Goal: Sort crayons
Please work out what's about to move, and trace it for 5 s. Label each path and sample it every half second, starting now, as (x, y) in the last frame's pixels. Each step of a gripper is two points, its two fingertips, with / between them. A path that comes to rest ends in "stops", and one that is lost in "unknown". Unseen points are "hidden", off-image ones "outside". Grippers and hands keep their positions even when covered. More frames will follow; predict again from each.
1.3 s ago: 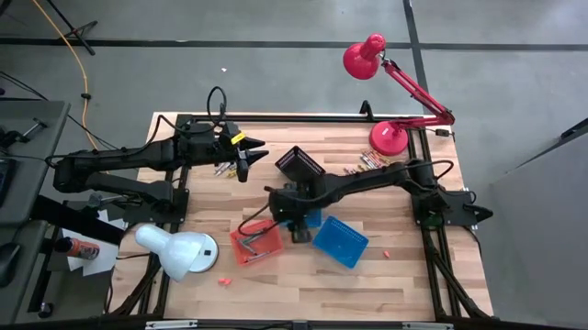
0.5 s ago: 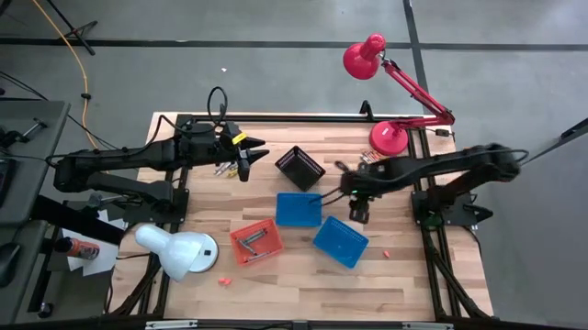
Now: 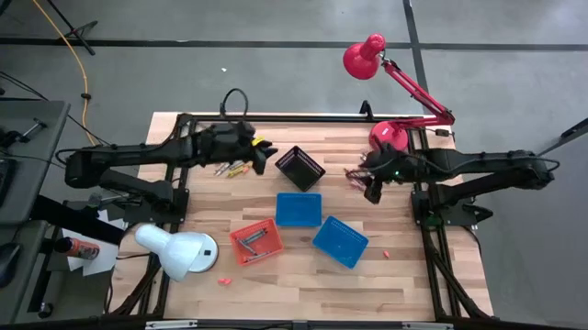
silver crayon: (238, 166) (238, 166) (238, 166) (238, 166) (238, 166) (238, 167) hidden hidden (274, 147) (278, 154) hidden
yellow crayon: (238, 172) (238, 172) (238, 172) (238, 172) (238, 173) (239, 173) (242, 177) (245, 181) stops
robot's left gripper: (272, 143)/(277, 148) (244, 145)/(251, 150) (242, 150)/(248, 154) (242, 151)/(249, 156) (242, 155)/(248, 159) (241, 159)/(246, 163) (245, 157)/(245, 157) (264, 128)/(264, 128) (283, 137)/(283, 137) (272, 193)/(272, 193) (253, 237)/(253, 237)
robot's right gripper: (355, 176)/(360, 166) (348, 160)/(355, 152) (339, 161)/(346, 156) (337, 165)/(344, 159) (337, 165)/(344, 158) (337, 165)/(344, 159) (337, 165)/(343, 158) (336, 164)/(343, 158) (332, 166)/(337, 159) stops

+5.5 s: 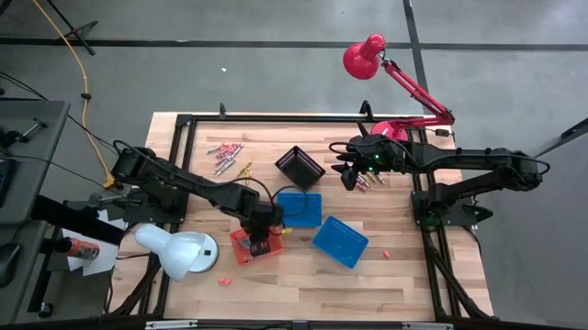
robot's left gripper: (264, 238)/(265, 240) (262, 207)/(264, 215) (258, 150)/(260, 156) (257, 160)/(257, 166) (257, 162)/(257, 168) (257, 161)/(257, 169) (257, 161)/(257, 169) (257, 162)/(257, 168) (257, 162)/(257, 168) (257, 162)/(257, 169) (257, 157)/(257, 163)
robot's right gripper: (332, 166)/(337, 158) (331, 165)/(336, 158) (323, 158)/(328, 151) (324, 157)/(329, 150) (326, 160)/(331, 153) (327, 159)/(333, 155) (329, 162)/(335, 157) (329, 162)/(335, 157) (329, 161)/(335, 157) (336, 170)/(342, 164) (342, 177)/(347, 170)

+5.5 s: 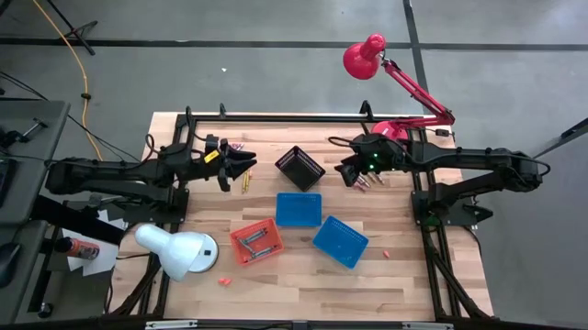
gold crayon: hidden hidden (243, 171) (243, 171) (243, 171) (245, 167) (253, 151) (262, 135) (275, 129) (309, 165) (328, 186)
robot's left gripper: (257, 155)/(257, 161) (256, 155)/(258, 161) (250, 155)/(255, 157) (247, 165)/(250, 166) (249, 159)/(251, 161) (246, 157)/(252, 162) (244, 163)/(249, 166) (246, 157)/(246, 157) (274, 115)/(274, 115) (299, 142)/(299, 142) (351, 212)/(351, 212)
robot's right gripper: (335, 168)/(342, 162) (335, 167)/(341, 161) (337, 159)/(344, 154) (337, 158)/(345, 153) (337, 158)/(345, 153) (337, 158)/(345, 153) (338, 158)/(345, 153) (338, 158)/(345, 153) (337, 158)/(345, 153) (341, 152)/(348, 148) (351, 140)/(357, 137)

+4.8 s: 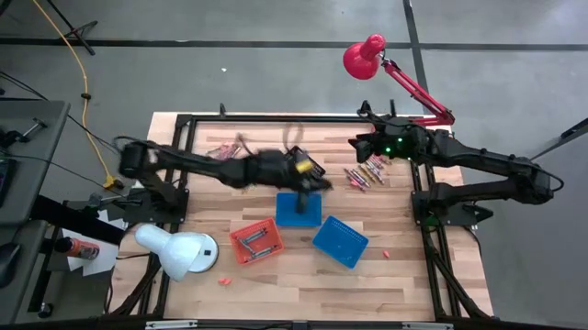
gold crayon: (330, 187) (325, 184) (321, 182) (301, 161) (304, 164) (306, 165) (323, 191) (341, 216) (343, 241) (339, 248) (338, 248)
robot's left gripper: (334, 187)/(334, 187) (358, 230)/(358, 230) (321, 177)/(321, 177) (305, 149)/(305, 149) (308, 152)/(308, 152) (307, 151)/(307, 151) (294, 142)/(295, 146) (268, 139)/(271, 146) stops
robot's right gripper: (350, 141)/(357, 137) (347, 147)/(353, 143) (348, 152)/(352, 147) (320, 168)/(321, 158) (303, 172)/(304, 162) (302, 164)/(303, 160) (314, 156)/(314, 155) (343, 216)/(343, 216) (349, 244)/(349, 244) (349, 250)/(352, 240) (369, 180)/(379, 173)

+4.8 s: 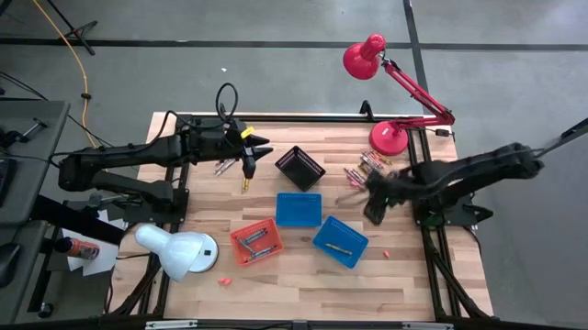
gold crayon: (367, 173) (367, 173) (367, 173) (367, 173) (367, 173) (365, 170) (355, 164) (325, 150) (322, 164) (332, 206) (339, 231)
robot's right gripper: (366, 206)/(373, 196) (369, 173)/(379, 167) (364, 174)/(372, 168) (364, 175)/(369, 172) (363, 176)/(368, 172) (367, 174)/(367, 174) (352, 164)/(352, 164) (325, 148)/(325, 147) (322, 167)/(322, 166) (345, 238)/(345, 238) (343, 243)/(344, 240)

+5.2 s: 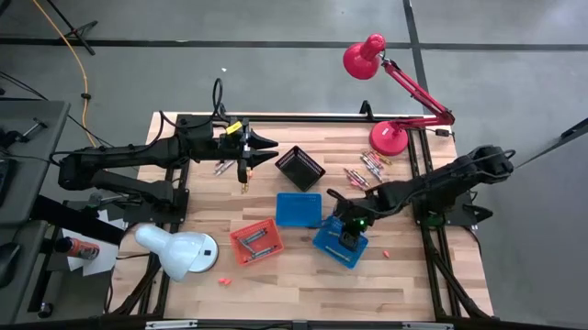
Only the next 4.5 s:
robot's left gripper: (278, 144)/(279, 152) (278, 144)/(279, 153) (278, 144)/(279, 152) (276, 146)/(278, 153) (236, 173)/(242, 177) (235, 178)/(242, 181) (239, 182)/(246, 182) (237, 184)/(242, 185) (235, 184)/(235, 184) (258, 148)/(258, 148)
robot's right gripper: (341, 237)/(343, 233) (320, 203)/(321, 196) (305, 156)/(307, 147) (305, 158)/(306, 150) (305, 163)/(306, 156) stops

